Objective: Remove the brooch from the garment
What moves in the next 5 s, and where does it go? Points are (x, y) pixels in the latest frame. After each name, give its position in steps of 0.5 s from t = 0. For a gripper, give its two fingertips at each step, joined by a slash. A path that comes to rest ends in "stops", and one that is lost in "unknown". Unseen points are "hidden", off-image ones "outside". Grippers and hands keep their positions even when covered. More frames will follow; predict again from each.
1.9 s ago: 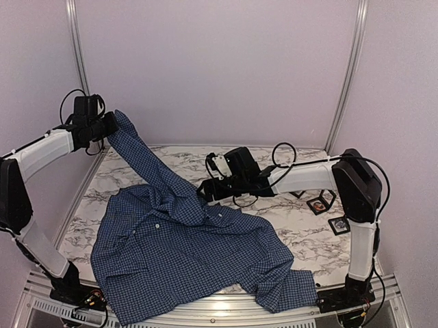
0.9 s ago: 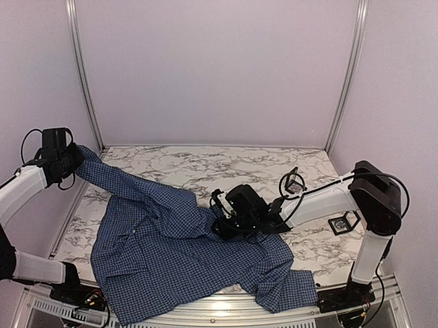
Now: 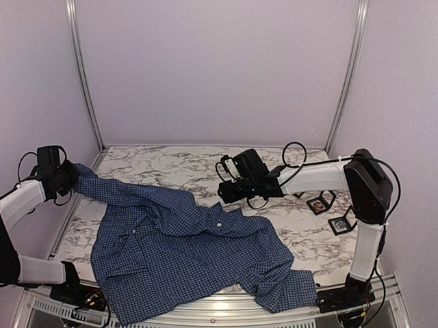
blue checked shirt: (184, 246) (184, 246) (185, 243) (189, 237) (193, 230) (194, 231) (194, 234) (194, 234) (194, 234) (193, 234) (190, 235)
left gripper: (77, 173)/(77, 177) (78, 172)/(78, 176) (82, 164)/(82, 168) (94, 144)/(94, 148) (105, 124)/(105, 128) (108, 138)/(109, 143) (108, 163)/(111, 168) (121, 180)/(126, 181) (117, 190)/(125, 188) (100, 195)/(106, 194) (87, 204)/(91, 202)
right gripper: (218, 192)/(223, 200) (215, 202)/(219, 208) (216, 202)/(220, 207) (226, 188)/(229, 192) (235, 174)/(237, 177) (239, 174)/(241, 177) (240, 178)/(242, 182) (239, 180)/(241, 183) (239, 180)/(241, 183) (239, 184)/(241, 187) (239, 188)/(241, 191)

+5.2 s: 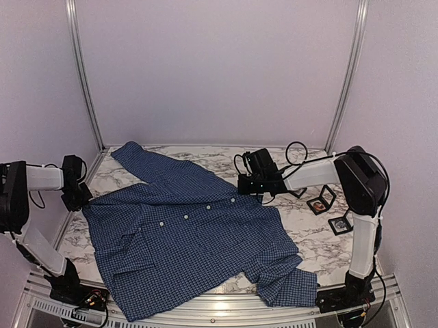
left gripper: (82, 207)/(86, 205) (125, 167)/(130, 169) (174, 166)/(180, 165) (190, 172)/(196, 170) (193, 167)/(197, 164) (196, 161)/(200, 159) (196, 155)/(199, 153) (175, 151)/(179, 149) (171, 181)/(176, 178) (165, 202)/(171, 199) (164, 204)/(170, 201)
right gripper: (238, 189)/(240, 193) (233, 180)/(237, 188) (234, 190)/(239, 199) (243, 220)/(247, 228) (246, 237)/(251, 244) (248, 243)/(253, 250) (249, 239)/(255, 246) (250, 214)/(255, 221) (247, 185)/(251, 192) (249, 176)/(253, 183) (242, 176)/(246, 181)

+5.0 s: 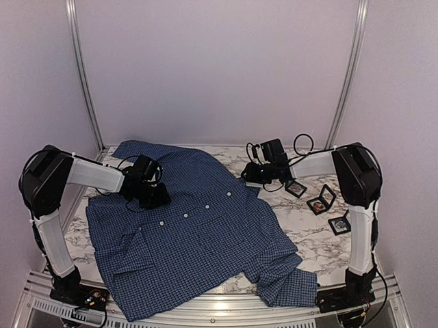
left gripper: (164, 204)/(170, 201) (164, 204)/(170, 201) (163, 203)/(169, 201) (162, 203)/(169, 200) (162, 202)/(168, 200) (162, 202)/(168, 200) (161, 202)/(167, 200) (160, 201)/(166, 198) (158, 198)/(164, 195) stops
right gripper: (242, 176)/(246, 181) (244, 180)/(247, 183) (235, 176)/(238, 180) (223, 184)/(226, 187) (216, 187)/(219, 191) (220, 180)/(224, 185) (228, 177)/(232, 182) (239, 175)/(243, 180) (244, 173)/(248, 178) (240, 174)/(244, 179) (230, 178)/(234, 182)

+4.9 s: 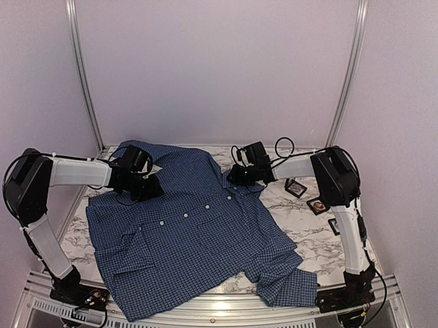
left gripper: (157, 195)/(163, 193) (157, 194)/(164, 191) (142, 192)/(148, 188) (126, 189)/(133, 184) (125, 186)/(131, 182) (126, 182)/(133, 177) (142, 205)/(148, 200) (174, 265)/(181, 258) (165, 277)/(171, 270) (150, 263)/(156, 259) (135, 241)/(141, 244)
right gripper: (227, 178)/(231, 182) (244, 176)/(248, 180) (248, 175)/(252, 179) (252, 175)/(255, 179) (251, 169)/(255, 174) (241, 163)/(246, 169) (224, 178)/(230, 185) (229, 193)/(235, 198) (230, 196)/(236, 202) stops

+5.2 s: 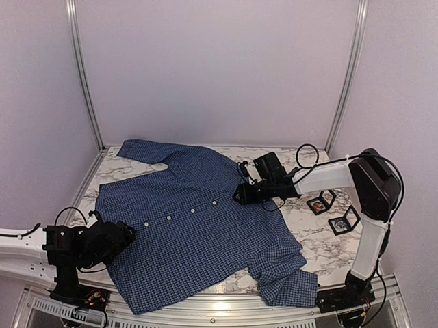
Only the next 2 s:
left gripper: (129, 232)/(135, 237) (149, 190)/(154, 200) (177, 162)/(180, 170) (187, 147)/(191, 150) (187, 143)/(190, 146)
right gripper: (233, 197)/(239, 203) (237, 182)/(242, 189) (254, 167)/(260, 179) (274, 155)/(283, 172) (279, 148)/(286, 167)

